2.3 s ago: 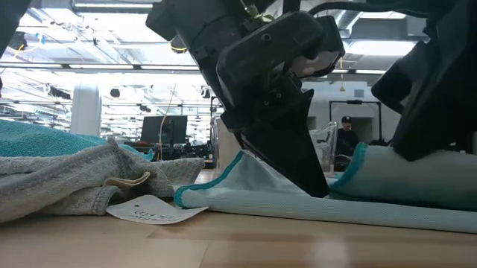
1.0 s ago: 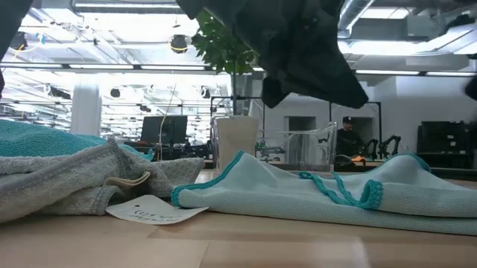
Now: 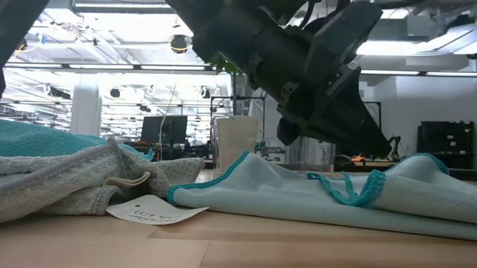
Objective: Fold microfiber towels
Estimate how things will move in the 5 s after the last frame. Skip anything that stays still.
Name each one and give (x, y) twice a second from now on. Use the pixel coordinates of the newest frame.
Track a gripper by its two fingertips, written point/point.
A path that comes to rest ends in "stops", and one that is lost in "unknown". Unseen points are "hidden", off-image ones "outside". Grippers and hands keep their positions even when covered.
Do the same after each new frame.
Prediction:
light blue microfiber towel with teal trim: (349, 196) (349, 196) (349, 196) (350, 197) (350, 197) (349, 197) (348, 197) (345, 196) (346, 195) (347, 194) (348, 176)
robot's left gripper: (385, 147)/(385, 147) (383, 177)/(383, 177) (357, 168)/(357, 168) (279, 74)/(279, 74) (191, 100)/(195, 84) (222, 178)/(230, 171) (187, 193)/(188, 194) (176, 199)/(163, 206) (188, 196)/(188, 197) (203, 182)/(203, 182) (196, 173)/(196, 172)
robot's right gripper: outside outside outside outside outside outside outside outside outside (452, 185)/(434, 183) (428, 196)/(417, 195)

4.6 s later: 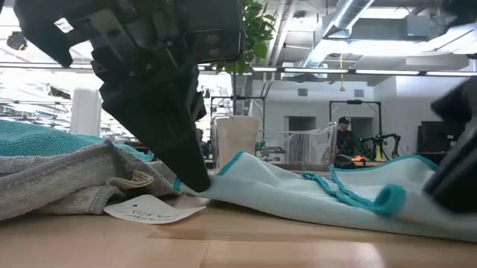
light blue microfiber towel with teal trim: (347, 194) (349, 171) (350, 149) (351, 141) (353, 144) (351, 153) (347, 173) (346, 188) (350, 189) (350, 194) (354, 192)
robot's left gripper: (203, 181)/(203, 181) (209, 155)/(209, 155) (289, 62)/(289, 62) (299, 29)/(299, 29) (324, 56)/(324, 55) (348, 38)/(348, 36) (362, 57)/(362, 55) (376, 125)/(377, 125) (402, 145)/(402, 144) (399, 158)/(402, 155) (407, 135)/(434, 105)
robot's right gripper: (443, 216)/(428, 211) (426, 148)/(416, 151) outside/(475, 185) (468, 210)/(457, 206) (471, 229)/(459, 223) (430, 227)/(421, 222) (377, 221)/(373, 216) (376, 222)/(372, 217) (377, 222)/(373, 218) (380, 213)/(375, 209) (404, 184)/(396, 181)

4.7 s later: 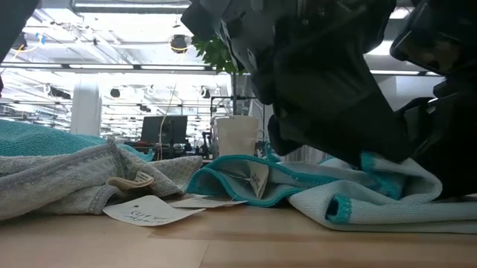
light blue microfiber towel with teal trim: (350, 194) (357, 191) (362, 189) (362, 189) (362, 189) (368, 189) (377, 181) (398, 160) (395, 176) (395, 179) (397, 173)
robot's left gripper: (392, 161)/(405, 145) (394, 119)/(417, 91) (285, 37)/(284, 10) (230, 108)/(206, 102) (215, 166)/(194, 172) (225, 174)/(213, 179) (240, 148)/(239, 148) (303, 66)/(303, 66) (317, 93)/(317, 93) (342, 105)/(342, 105) (350, 98)/(350, 97)
robot's right gripper: (382, 211)/(376, 206) (423, 146)/(415, 146) outside/(442, 112) (454, 84)/(402, 108) (448, 100)/(409, 116) (446, 104)/(411, 119) outside/(450, 107) outside outside outside outside

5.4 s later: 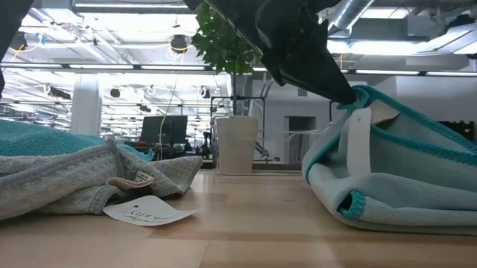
light blue microfiber towel with teal trim: (397, 173) (399, 173) (401, 175) (401, 175) (403, 174) (409, 178) (415, 183) (421, 189) (422, 189) (423, 193) (423, 195)
robot's left gripper: (351, 96)/(351, 96) (356, 100)/(356, 100) (361, 109)/(361, 109) (361, 109)/(361, 109) (362, 108)/(362, 108) (362, 113)/(364, 112) (362, 125)/(372, 123) (384, 78)/(389, 73) (426, 150)/(426, 150) (448, 165)/(448, 165) (440, 193)/(441, 193)
robot's right gripper: outside outside outside/(459, 133) (466, 129)/(436, 136) (472, 169)/(451, 168) outside outside outside outside outside (458, 136)/(457, 136)

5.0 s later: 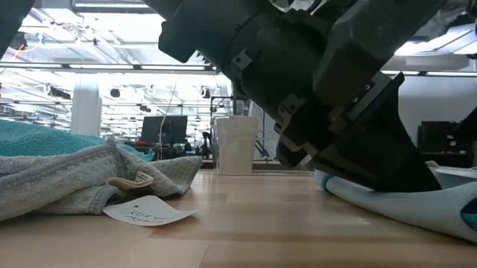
robot's left gripper: (440, 193)/(441, 193) (436, 193)/(437, 193) (427, 197)/(427, 197) (427, 196)/(427, 196) (427, 196)/(427, 196) (426, 196)/(427, 196) (424, 198)/(424, 198) (422, 197)/(422, 197) (422, 197)/(422, 197) (420, 199)/(420, 199) (417, 198)/(418, 198)
robot's right gripper: (458, 136)/(457, 136) (414, 163)/(414, 163) (451, 183)/(451, 182) (415, 158)/(414, 157) (392, 171)/(390, 165) (406, 154)/(405, 150) (379, 149)/(370, 143) (364, 175)/(357, 169) (363, 177)/(363, 177) (358, 136)/(357, 135) (360, 189)/(351, 183)

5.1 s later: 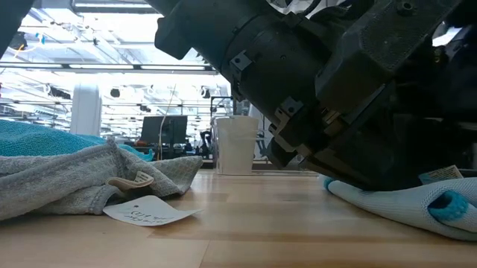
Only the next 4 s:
light blue microfiber towel with teal trim: (423, 197) (424, 195) (425, 193) (427, 194) (429, 194) (429, 193) (429, 193) (429, 191) (430, 188)
robot's right gripper: (359, 192)/(350, 185) (350, 186)/(349, 185) (357, 158)/(357, 157) (371, 171)/(369, 169) (386, 175)/(385, 173) (371, 120)/(366, 119) (370, 177)/(359, 171) (360, 168)/(358, 167) (363, 163)/(362, 163)

